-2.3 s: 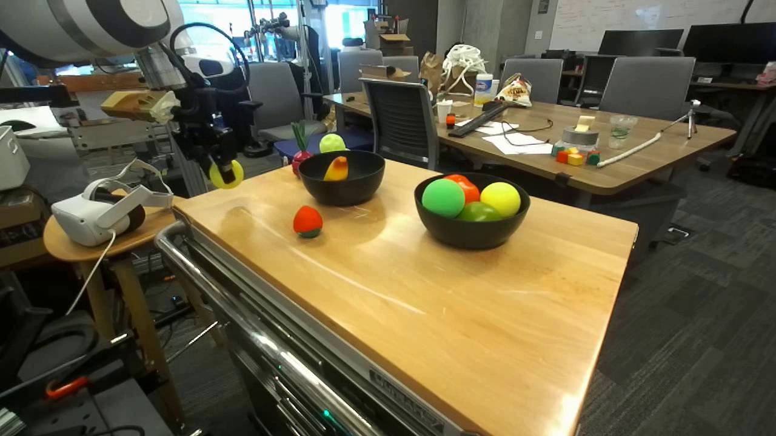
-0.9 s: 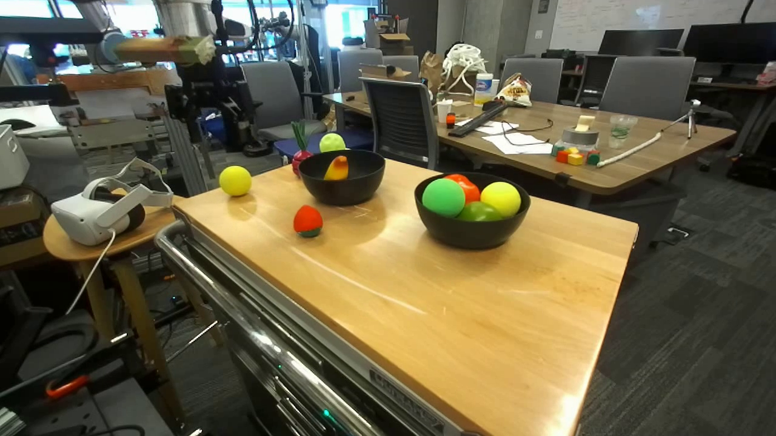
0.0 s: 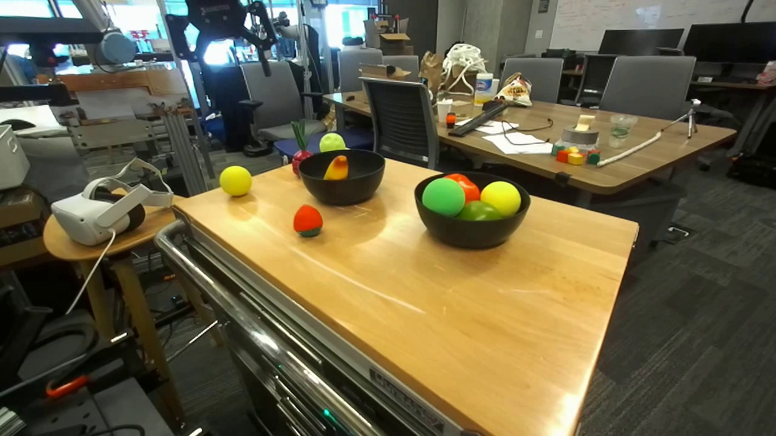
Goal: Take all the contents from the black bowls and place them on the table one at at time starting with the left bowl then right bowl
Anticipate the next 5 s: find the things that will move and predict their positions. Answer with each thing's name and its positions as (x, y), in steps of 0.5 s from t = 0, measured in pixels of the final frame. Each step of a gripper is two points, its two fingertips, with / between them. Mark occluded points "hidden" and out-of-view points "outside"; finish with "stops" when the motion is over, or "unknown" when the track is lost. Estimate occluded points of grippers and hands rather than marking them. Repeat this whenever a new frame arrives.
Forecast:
yellow banana: (336, 174) (336, 174) (336, 174) (336, 174) (336, 174) (336, 174) (338, 174) (341, 174) (345, 170) (351, 160) (355, 167)
gripper: (268, 77)/(216, 87) (339, 66)/(289, 83) (348, 86)/(299, 107) (356, 127)/(306, 142) (357, 153)/(307, 161) (357, 162)/(307, 168) (361, 164)/(315, 169) (357, 174)/(334, 177) (356, 173)/(335, 175) (354, 148)/(338, 149) (354, 120)/(351, 120)

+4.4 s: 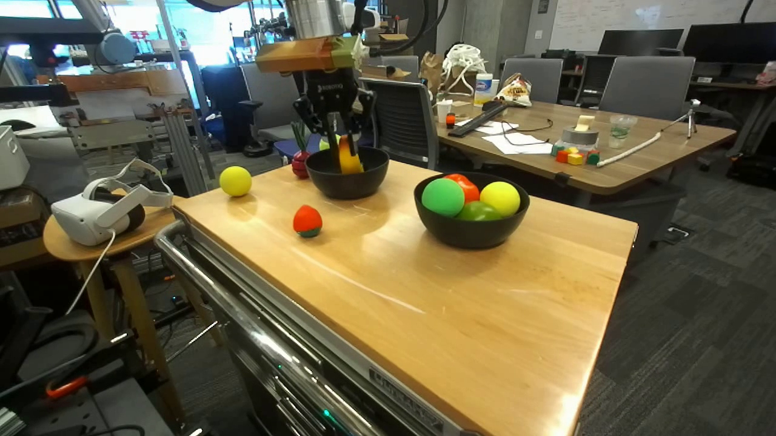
yellow banana: (349, 159) (356, 167) (349, 168) (349, 168) (349, 168) (349, 168) (348, 168) (347, 162) (353, 146) (359, 130) (359, 130)
gripper: (354, 155)/(338, 156) (351, 124)/(350, 124) (362, 122)/(348, 119) (349, 139)/(311, 133) (354, 165)/(310, 162) (364, 168)/(319, 168) (362, 172)/(328, 174) (358, 174)/(339, 176) (361, 165)/(343, 167) (363, 141)/(345, 142) (384, 94)/(365, 93)

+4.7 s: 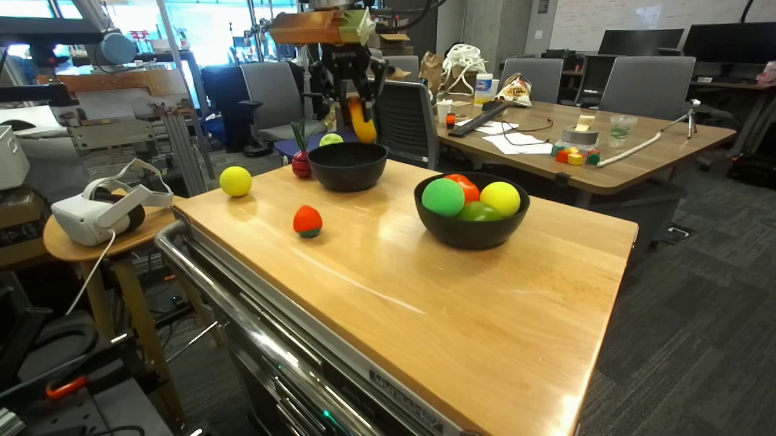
yellow banana: (361, 122) (358, 137) (354, 151) (350, 165) stops
gripper: (367, 122)/(350, 122) (397, 80)/(377, 78) (382, 84)/(359, 80) (352, 86)/(302, 78) (350, 72)/(295, 73) (322, 77)/(267, 69) (324, 91)/(269, 85) (342, 120)/(292, 121) (357, 143)/(315, 151) (370, 156)/(334, 171) (371, 166)/(344, 180)

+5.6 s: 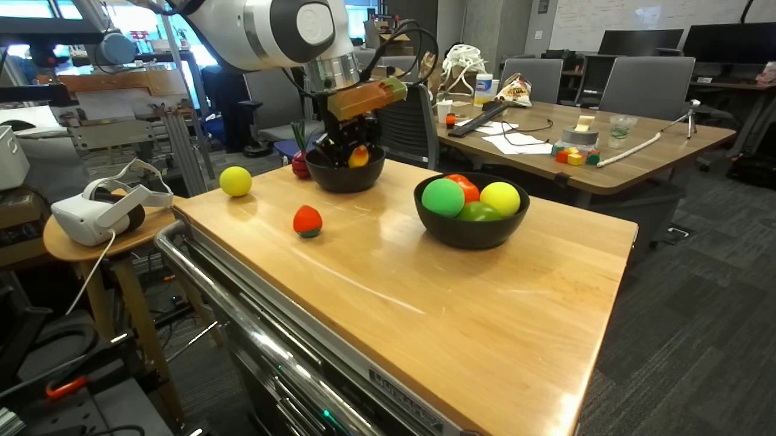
yellow banana: (356, 161) (355, 143) (371, 93) (377, 127) (356, 169) (337, 187) (333, 197) (350, 223) (354, 228) stops
gripper: (365, 173)/(350, 181) (363, 153)/(346, 159) (384, 108)/(364, 114) (397, 138)/(373, 138) (376, 186)/(351, 183) (355, 208)/(331, 204) (349, 210)/(322, 206) (360, 206)/(306, 201) (394, 155)/(329, 166) (409, 119)/(342, 136) (453, 135)/(395, 153)

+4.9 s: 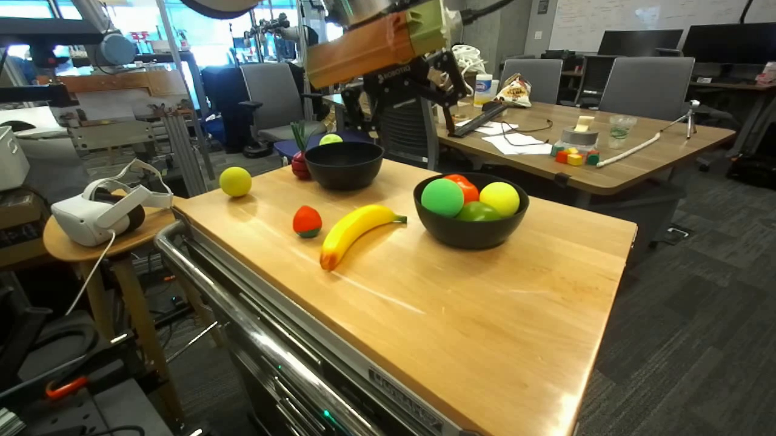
green ball: (443, 199) (443, 199) (452, 204) (456, 208) (460, 208) (453, 190) (416, 164) (403, 252) (413, 289) (443, 299) (470, 303)
yellow ball: (500, 200) (500, 200) (494, 194) (490, 192) stops
gripper: (449, 130)/(390, 148) (467, 163)/(410, 178) (473, 182)/(433, 193) (475, 195)/(437, 204) (480, 202)/(440, 213) (472, 180)/(439, 191) (439, 145)/(399, 154) (427, 252)/(386, 248) (439, 287)/(394, 279) (448, 234)/(381, 223) (435, 145)/(375, 149)

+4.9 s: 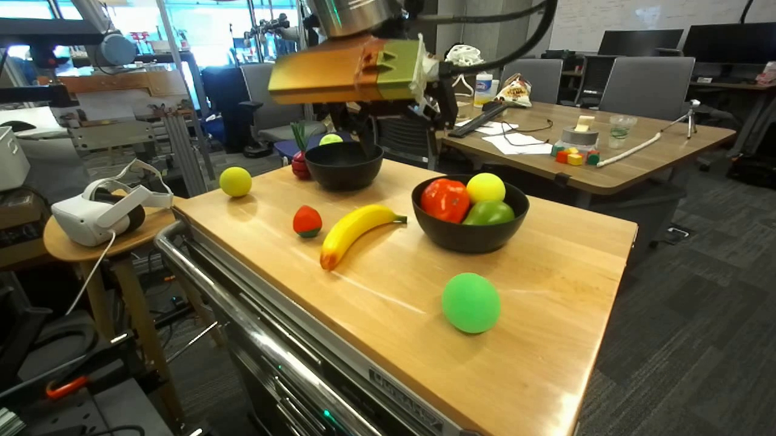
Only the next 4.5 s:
red apple: (445, 201) (445, 201) (449, 203) (455, 205) (442, 189) (425, 171) (348, 133) (257, 178) (246, 191) (236, 201)
yellow ball: (485, 190) (485, 190) (490, 191) (498, 194) (476, 198) (453, 202) (432, 211) stops
gripper: (435, 152)/(373, 154) (454, 157)/(396, 162) (477, 178)/(422, 182) (481, 209)/(431, 208) (478, 208)/(433, 206) (448, 165)/(405, 173) (369, 119)/(327, 132) (276, 174)/(233, 181) (250, 197)/(206, 204) (261, 192)/(219, 202)

